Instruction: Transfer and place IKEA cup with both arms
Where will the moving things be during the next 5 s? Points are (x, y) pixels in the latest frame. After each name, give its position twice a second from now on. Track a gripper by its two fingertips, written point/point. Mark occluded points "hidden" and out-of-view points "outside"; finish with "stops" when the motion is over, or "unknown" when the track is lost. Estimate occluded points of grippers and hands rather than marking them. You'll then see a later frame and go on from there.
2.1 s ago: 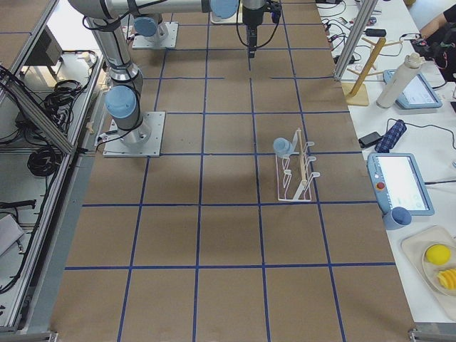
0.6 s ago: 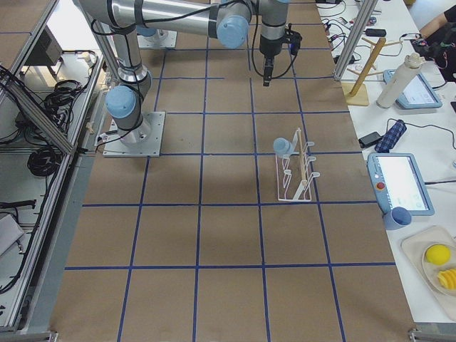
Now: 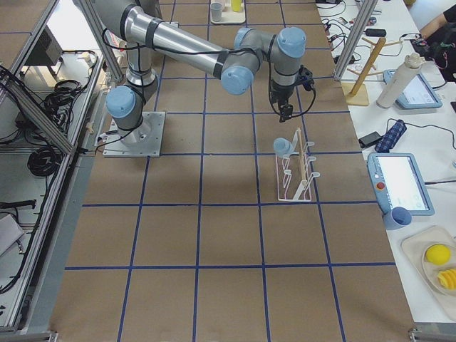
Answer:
light blue cup: (283, 147) (283, 147) (283, 147) (283, 147) (283, 145) (284, 144) (281, 135) (271, 120) (260, 112) hidden hidden
robot's left gripper: outside outside outside outside outside outside outside outside (237, 3)/(237, 1) (239, 11)/outside (242, 12)/outside
robot's right gripper: (274, 103)/(282, 120) (275, 123)/(289, 140) (277, 133)/(292, 148) (276, 138)/(292, 152) (277, 140)/(290, 152) (278, 140)/(289, 150) (278, 129)/(290, 139) (267, 112)/(279, 123) (256, 100)/(262, 115) (241, 76)/(238, 93) (236, 46)/(227, 61)

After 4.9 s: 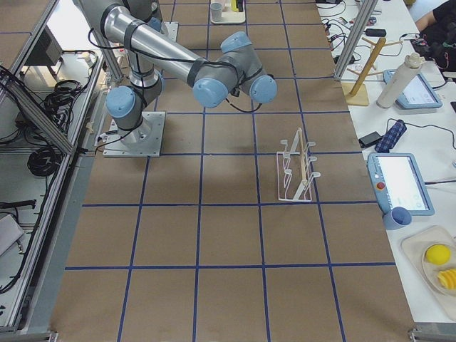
light blue cup: hidden hidden hidden (243, 14) (241, 13) (240, 13) (240, 12) (240, 11) (243, 10) (250, 9) (258, 7)
robot's left gripper: (242, 11)/outside (242, 14)/outside (241, 13)/outside (239, 12)/outside (239, 14)/outside (241, 13)/outside (241, 10)/(240, 1) (241, 6)/(241, 4) (242, 3)/(242, 2) outside (263, 1)/(263, 0)
robot's right gripper: (235, 55)/(228, 70) (241, 34)/(229, 45) (249, 22)/(233, 28) (251, 16)/(236, 21) (249, 14)/(234, 18) (246, 14)/(231, 18) (244, 14)/(230, 18) (249, 14)/(229, 21) (255, 15)/(235, 23) (254, 17)/(235, 28) (241, 25)/(227, 39)

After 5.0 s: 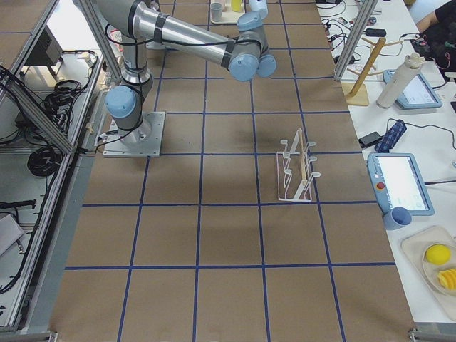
light blue cup: (258, 7) (264, 4) (269, 1) hidden hidden hidden hidden hidden hidden hidden hidden
robot's left gripper: (262, 1)/(263, 1) outside outside outside outside (240, 5)/(240, 5) (240, 7)/(240, 7) (238, 9)/(238, 10) (237, 11)/(237, 11) (237, 9)/(237, 12) outside/(238, 4)
robot's right gripper: (242, 25)/(227, 38) (231, 49)/(222, 66) (235, 75)/(233, 92) (243, 69)/(246, 83) (243, 49)/(247, 62) (246, 43)/(250, 56) (247, 40)/(251, 54) stops

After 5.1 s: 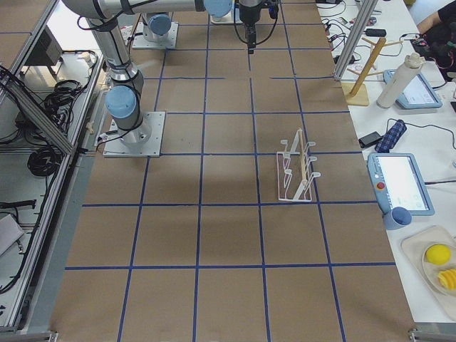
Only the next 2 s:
robot's left gripper: outside/(239, 0) outside outside outside outside

